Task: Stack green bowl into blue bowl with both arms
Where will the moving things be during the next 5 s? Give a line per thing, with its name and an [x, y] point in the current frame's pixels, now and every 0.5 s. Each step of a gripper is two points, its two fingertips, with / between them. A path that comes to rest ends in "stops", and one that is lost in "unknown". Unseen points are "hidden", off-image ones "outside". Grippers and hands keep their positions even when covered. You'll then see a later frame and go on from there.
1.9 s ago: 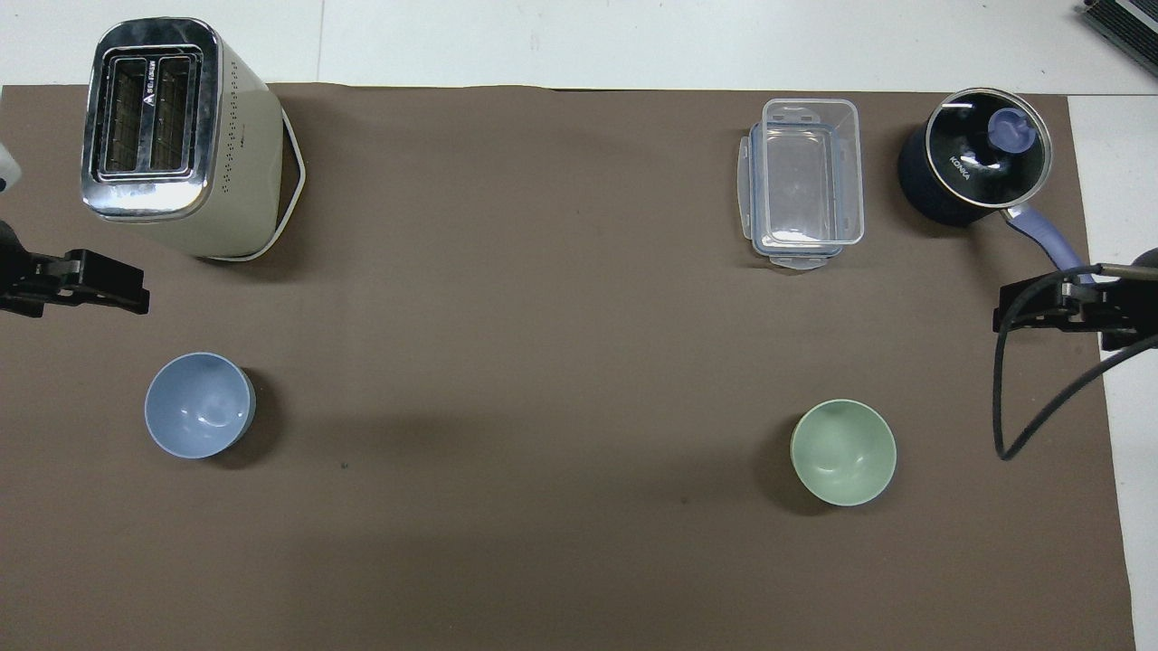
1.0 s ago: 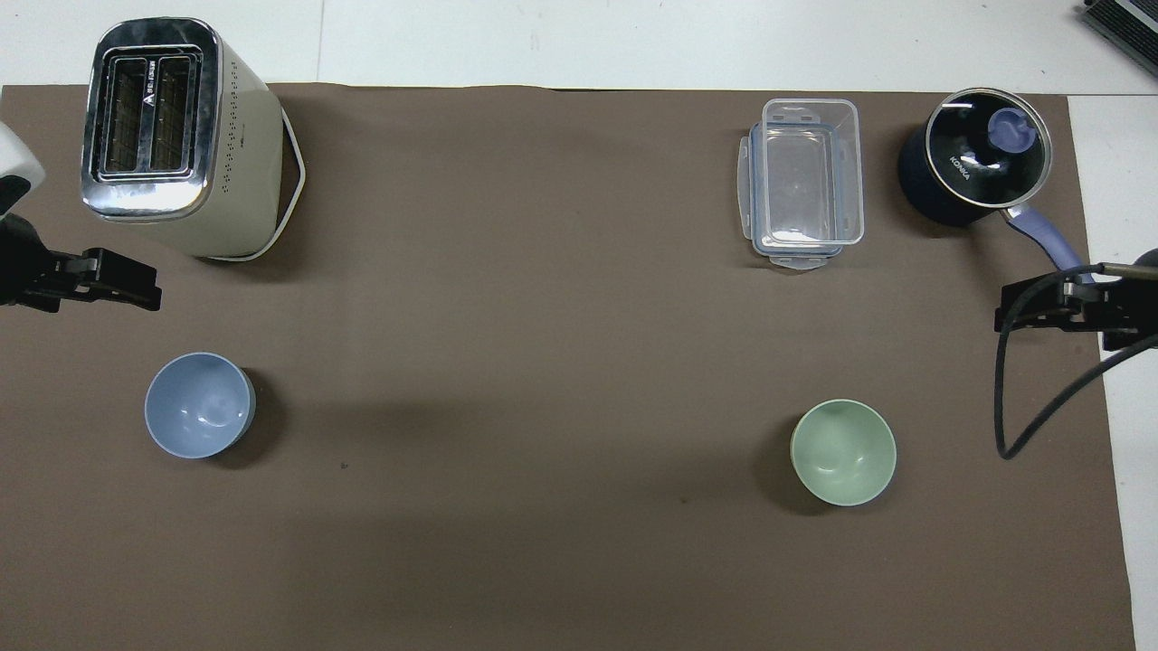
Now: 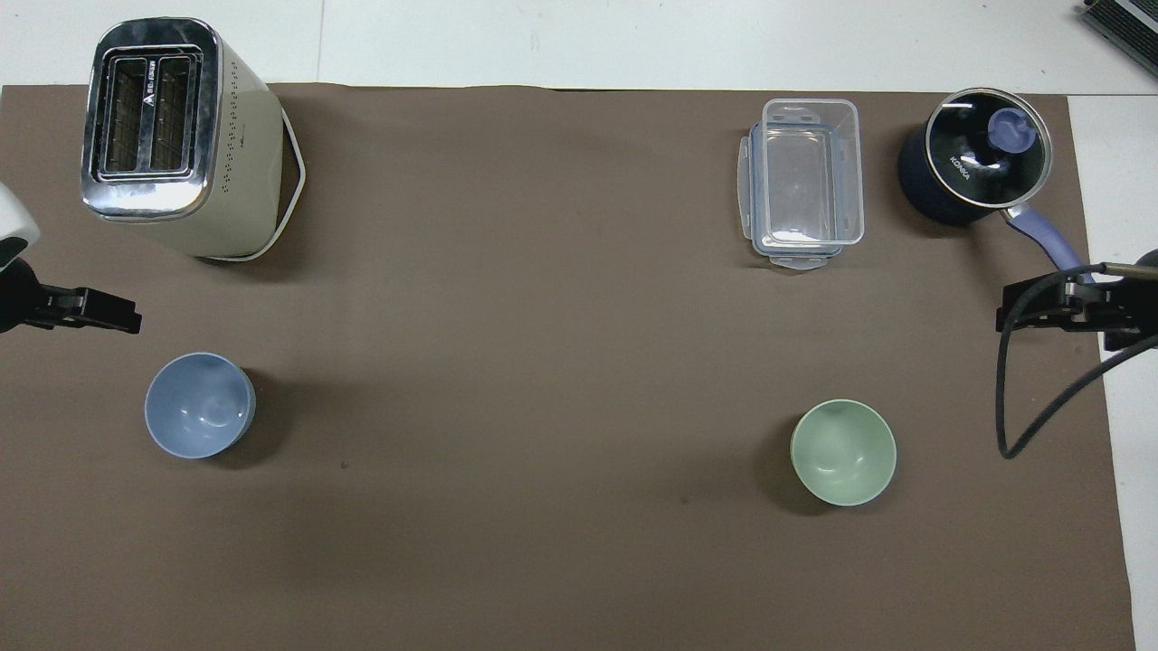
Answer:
blue bowl: [199, 405] [199, 405] [199, 405] [204, 405] [202, 396] [193, 380] [223, 358] [325, 364] [447, 392] [520, 442] [536, 459]
robot's left gripper: [129, 322]/[47, 318] [154, 352]/[82, 351] [183, 383]/[119, 384] [194, 406]/[159, 406] [173, 397]/[170, 397] [146, 382]/[143, 383] [181, 361]/[178, 361] [278, 362]/[275, 363] [400, 387]/[397, 387] [476, 436]/[473, 435] [506, 451]/[484, 451]

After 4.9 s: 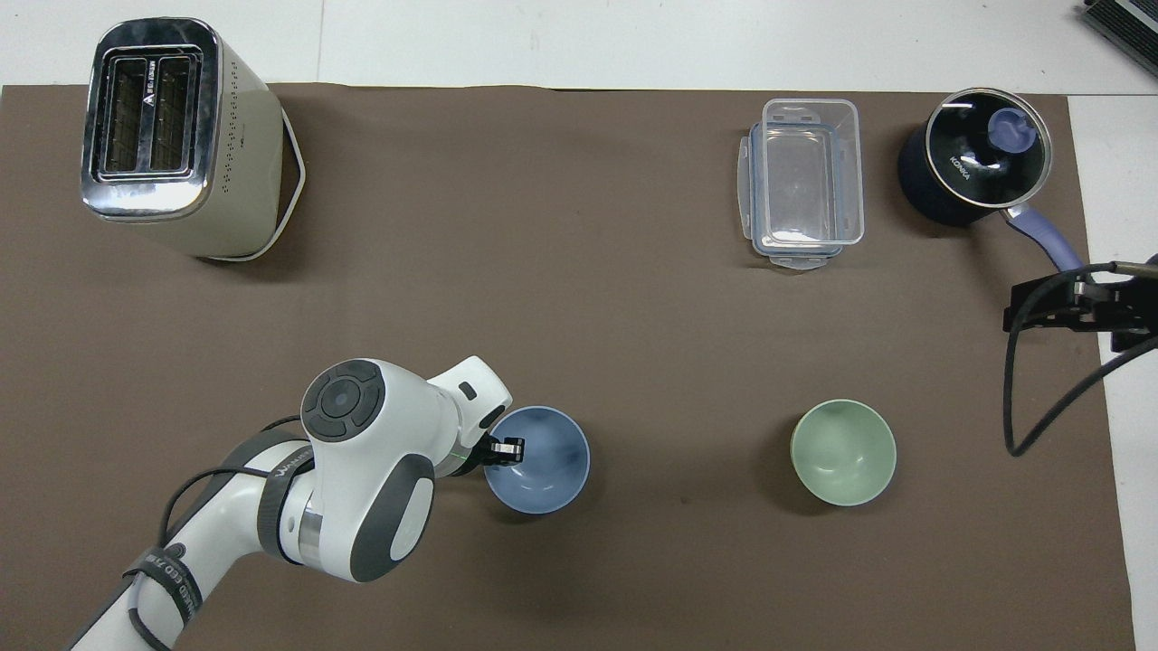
green bowl: [843, 452] [843, 452] [843, 452] [843, 452] [843, 452] [843, 452] [843, 452] [838, 452] [813, 439] [723, 452] [618, 477]
robot's left gripper: [503, 453]/[487, 453] [473, 385]/[411, 392] [373, 319]/[302, 329] [271, 281]/[189, 288] [178, 284]/[92, 290] [171, 289]/[82, 298] [160, 289]/[71, 299] [160, 289]/[71, 299] [177, 285]/[86, 291] [131, 274]/[23, 273] [124, 282]/[19, 285]
robot's right gripper: [1116, 338]/[1013, 320] [1111, 341]/[1008, 327] [1047, 357]/[957, 347] [980, 404]/[903, 396] [945, 430]/[877, 426] [934, 439]/[870, 436] [918, 441]/[866, 437] [890, 440]/[871, 439] [861, 437]/[858, 437] [766, 448]/[763, 448] [672, 472]/[669, 472]

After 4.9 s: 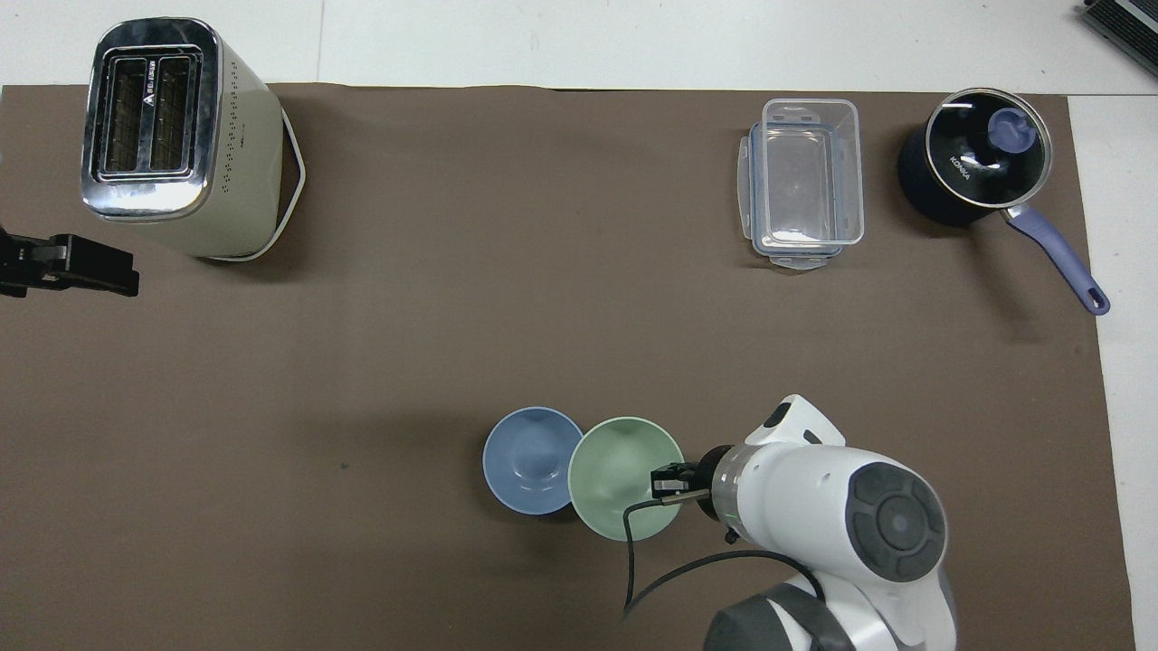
green bowl: [626, 477] [563, 474] [549, 475] [538, 474] [536, 468] stops
robot's right gripper: [680, 470]/[677, 471] [614, 468]/[612, 469] [600, 468]/[597, 469] [593, 467]/[591, 467] [591, 461]/[589, 462] [595, 461]/[584, 462] [592, 453]/[573, 453] [705, 405]/[632, 394] [917, 355]/[841, 335] [1107, 337]/[1007, 313] [1154, 299]/[1043, 277]

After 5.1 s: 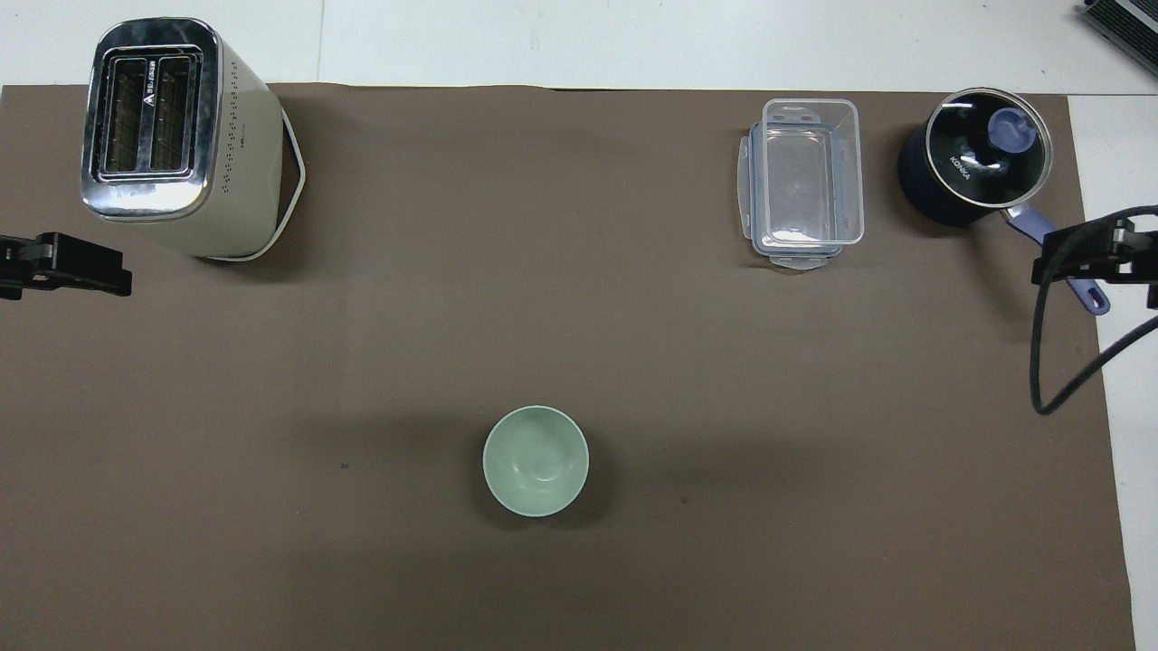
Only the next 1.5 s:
robot's right gripper: [1153, 293]/[1043, 271] [1149, 289]/[1039, 271] [1145, 296]/[1034, 279] [1138, 304]/[1028, 289]

